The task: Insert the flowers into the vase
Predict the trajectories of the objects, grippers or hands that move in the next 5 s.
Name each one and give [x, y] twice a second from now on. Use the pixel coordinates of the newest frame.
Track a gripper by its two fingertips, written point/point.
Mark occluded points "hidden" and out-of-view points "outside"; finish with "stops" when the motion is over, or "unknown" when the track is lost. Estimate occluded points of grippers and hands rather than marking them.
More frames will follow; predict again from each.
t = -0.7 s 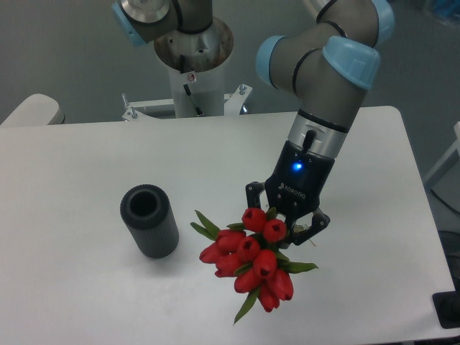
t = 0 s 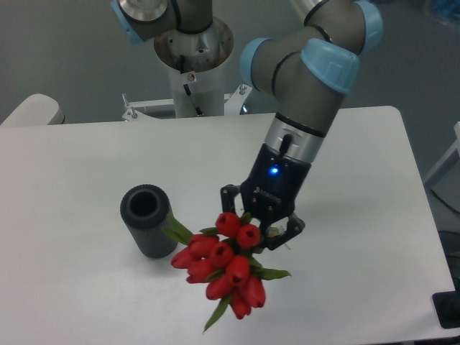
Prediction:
red tulip bouquet: [224, 263] [173, 227] [122, 191] [92, 173] [80, 168] [67, 164] [67, 170] [77, 184] [86, 190] [97, 195] [113, 198]
gripper: [246, 264]/[231, 256] [192, 265]/[176, 256] [143, 216]/[127, 204] [97, 185]/[84, 173] [83, 184]/[71, 170] [84, 185]/[74, 172] [88, 190]/[79, 178] [97, 203]/[89, 191] [106, 208]/[98, 197] [110, 213]/[102, 199] [129, 219]/[111, 193]

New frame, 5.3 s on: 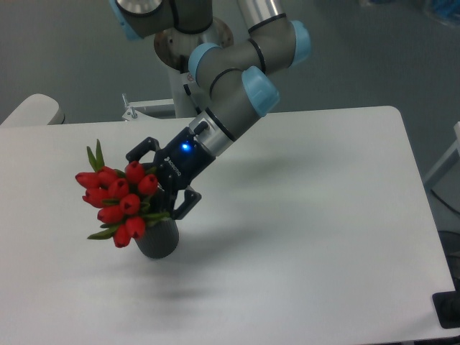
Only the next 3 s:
gripper: [146, 223]/[121, 189] [167, 223]/[139, 189] [216, 225]/[183, 196] [313, 234]/[272, 211] [396, 233]/[353, 212] [423, 225]/[382, 198] [419, 226]/[381, 197]

